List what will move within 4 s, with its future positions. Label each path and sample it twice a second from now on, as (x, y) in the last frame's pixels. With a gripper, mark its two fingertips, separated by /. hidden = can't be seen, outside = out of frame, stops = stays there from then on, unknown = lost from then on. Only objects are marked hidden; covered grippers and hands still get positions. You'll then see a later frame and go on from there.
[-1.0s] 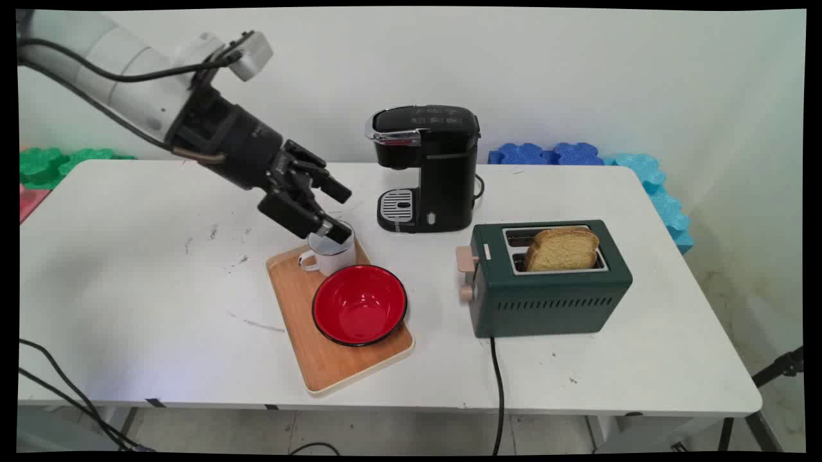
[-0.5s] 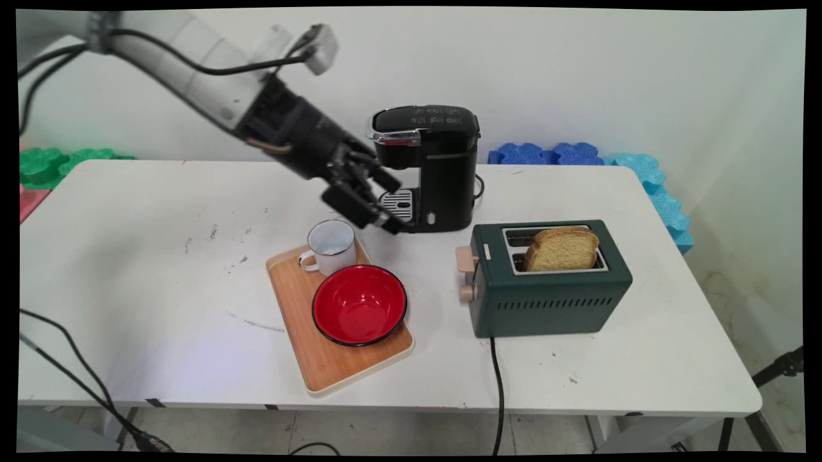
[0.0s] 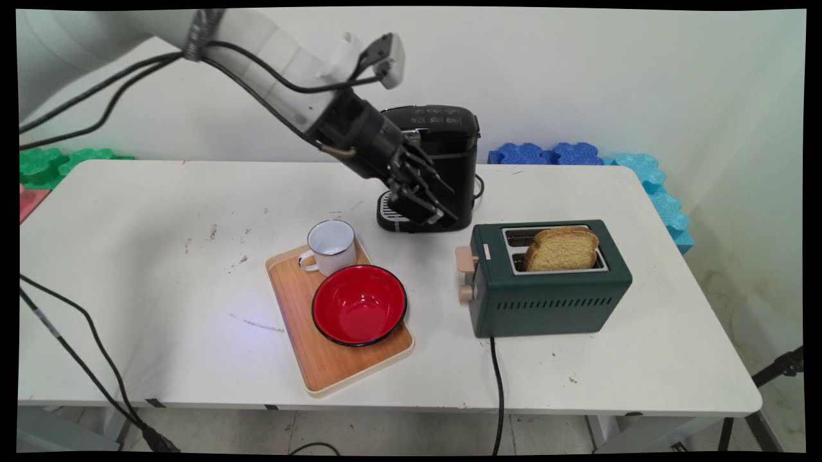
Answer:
beige toaster lever: (465, 259) (465, 259) (465, 259) (465, 261) (465, 264) (465, 267) (465, 271) (464, 275) (464, 280)
slice of bread: (560, 255) (560, 255) (560, 255) (560, 257) (559, 258) (559, 260) (558, 264) (557, 268) (556, 272)
black robot gripper: (453, 196)/(453, 222) (460, 215)/(458, 232) (467, 233)/(463, 242) (470, 244)/(465, 250) (469, 250)/(464, 256) (469, 256)/(464, 261) (470, 260)/(465, 265) (470, 264)/(465, 269) (471, 268)/(466, 273)

